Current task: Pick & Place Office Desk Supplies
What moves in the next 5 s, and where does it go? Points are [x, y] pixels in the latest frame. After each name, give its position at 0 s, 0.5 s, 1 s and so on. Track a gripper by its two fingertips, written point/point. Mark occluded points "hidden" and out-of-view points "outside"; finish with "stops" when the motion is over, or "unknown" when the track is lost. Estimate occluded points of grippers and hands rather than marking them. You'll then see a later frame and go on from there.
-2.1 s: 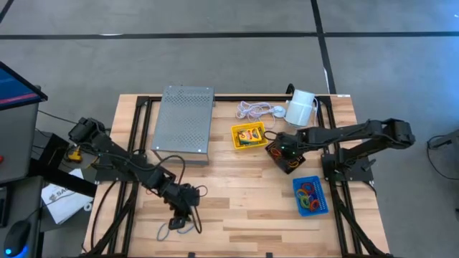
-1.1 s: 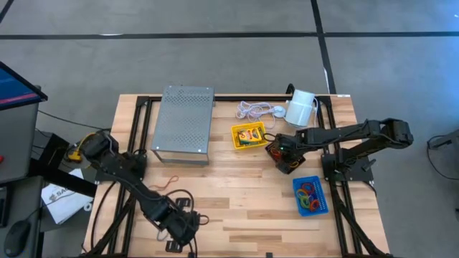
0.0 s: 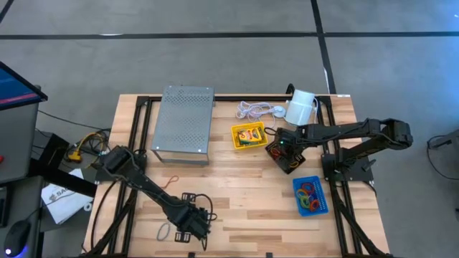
blue rubber band: hidden hidden hidden hidden [233, 171] [228, 153] [224, 152] [224, 154] [224, 156] [225, 155] [242, 148]
robot's left gripper: [189, 215]/[187, 224] [190, 219]/[189, 222] [186, 227]/[186, 228] [207, 196]/[207, 196] [231, 168]/[231, 168] [226, 151]/[226, 151] [226, 148]/[226, 148] [226, 151]/[226, 151] [226, 152]/[226, 152] [226, 151]/[226, 153] [222, 144]/[221, 154]
robot's right gripper: [280, 159]/[287, 150] [279, 159]/[285, 150] [273, 159]/[277, 149] [265, 167]/[266, 156] [249, 180]/[249, 168] [243, 162]/[243, 151] [237, 159]/[237, 148] [224, 163]/[225, 152] [218, 164]/[218, 155] [219, 160]/[219, 160] [225, 158]/[225, 158]

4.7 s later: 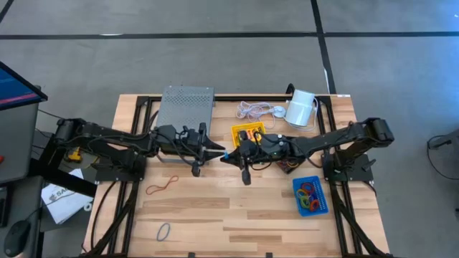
blue rubber band: [226, 155] [253, 144] [279, 138] [286, 145] [284, 148] [283, 150] [283, 152] [283, 153] stops
robot's left gripper: [226, 149]/[225, 153] [216, 144]/[214, 155] [197, 175]/[194, 183] [190, 186]/[189, 193] [171, 186]/[171, 194] [163, 187]/[164, 195] [158, 188]/[161, 195] [158, 188]/[162, 195] [159, 187]/[162, 194] [161, 186]/[164, 192] [163, 185]/[166, 191]
robot's right gripper: [221, 160]/[221, 160] [235, 152]/[235, 152] [279, 141]/[279, 141] [287, 150]/[287, 150] [285, 155]/[285, 155] [287, 155]/[287, 155] [286, 155]/[287, 155] [285, 157]/[288, 152] [283, 158]/[289, 149] [282, 158]/[288, 149] [279, 157]/[285, 148]

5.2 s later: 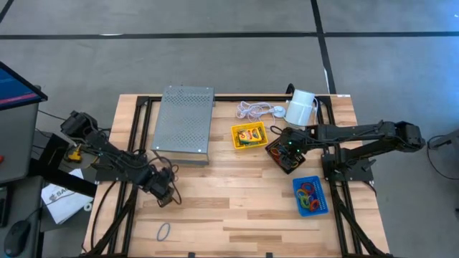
red rubber band: [162, 186] [162, 186] hidden hidden [216, 186] [225, 173] [226, 173] [225, 173] [225, 173] [230, 173] [254, 155]
robot's left gripper: [163, 185]/[166, 190] [164, 189]/[164, 189] [173, 199]/[173, 199] [193, 204]/[193, 204] [218, 190]/[218, 190] [224, 173]/[224, 173] [225, 173]/[225, 173] [225, 173]/[225, 173] [225, 173]/[225, 173] [217, 165]/[214, 171] [191, 196]/[189, 201]
robot's right gripper: [279, 157]/[285, 148] [278, 157]/[284, 148] [274, 160]/[279, 151] [261, 169]/[262, 160] [252, 169]/[250, 157] [246, 163]/[246, 148] [229, 170]/[228, 155] [225, 173]/[224, 161] [225, 169]/[225, 169] [227, 168]/[227, 168] [257, 146]/[257, 146]

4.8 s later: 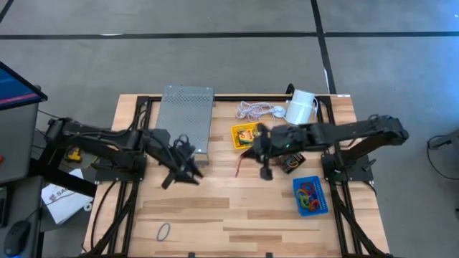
red rubber band: [239, 166] [276, 138] [282, 144] [284, 150] [283, 152] stops
robot's left gripper: [204, 178]/[200, 184] [180, 218]/[180, 221] [167, 234]/[168, 237] [163, 228]/[165, 231] [158, 224]/[160, 227] [158, 225]/[159, 229] [160, 228]/[161, 232] [161, 224]/[162, 228] [160, 228]/[161, 232] [162, 230]/[162, 231] [163, 223]/[165, 228]
robot's right gripper: [241, 156]/[241, 156] [277, 135]/[277, 135] [291, 138]/[291, 138] [290, 151]/[290, 151] [287, 152]/[287, 152] [287, 152]/[287, 151] [285, 156]/[289, 149] [281, 156]/[287, 147] [280, 149]/[286, 140] stops

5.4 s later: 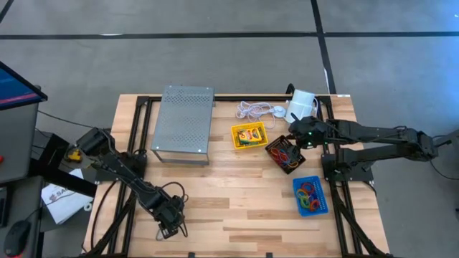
blue rubber band: [163, 231] [161, 229] [161, 228] [163, 229] hidden hidden hidden hidden hidden hidden [221, 164]
robot's left gripper: [164, 222]/[166, 227] [164, 220]/[164, 224] [165, 220]/[165, 220] [168, 223]/[168, 223] [170, 225]/[170, 225] [170, 219]/[169, 223] [170, 219]/[169, 224] [171, 224]/[171, 225] [172, 227]/[172, 227] [193, 187]/[193, 187] [224, 155]/[224, 155]
robot's right gripper: [280, 147]/[285, 138] [280, 148]/[285, 139] [280, 148]/[285, 139] [280, 148]/[284, 139] [278, 149]/[282, 140] [278, 149]/[282, 140] [278, 150]/[282, 141] [278, 150]/[282, 141] [278, 150]/[282, 141] [268, 149]/[270, 140] [251, 156]/[250, 146]

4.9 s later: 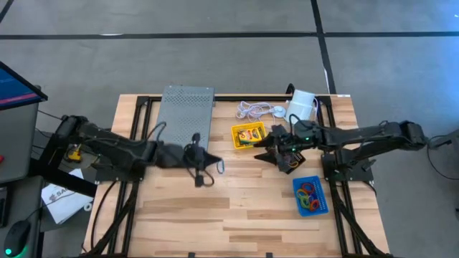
blue rubber band: [220, 166] [225, 154] [226, 154] [227, 157] [227, 159] [227, 156] [227, 156] [230, 155] [243, 143] [268, 144] [284, 147]
robot's left gripper: [221, 160]/[221, 160] [229, 148]/[229, 148] [229, 147]/[229, 147] [230, 148]/[230, 148] [230, 153]/[230, 153] [230, 153]/[230, 154] [231, 149]/[229, 156] [229, 143]/[228, 153] [220, 141]/[218, 150] [203, 145]/[201, 154] [207, 145]/[206, 153]
robot's right gripper: [254, 156]/[254, 146] [236, 152]/[238, 140] [227, 156]/[229, 145] [225, 156]/[227, 145] [224, 155]/[225, 144] [225, 150]/[225, 150] [225, 151]/[225, 151] [227, 150]/[227, 150] [238, 141]/[238, 141] [280, 136]/[280, 136] [291, 149]/[291, 149]

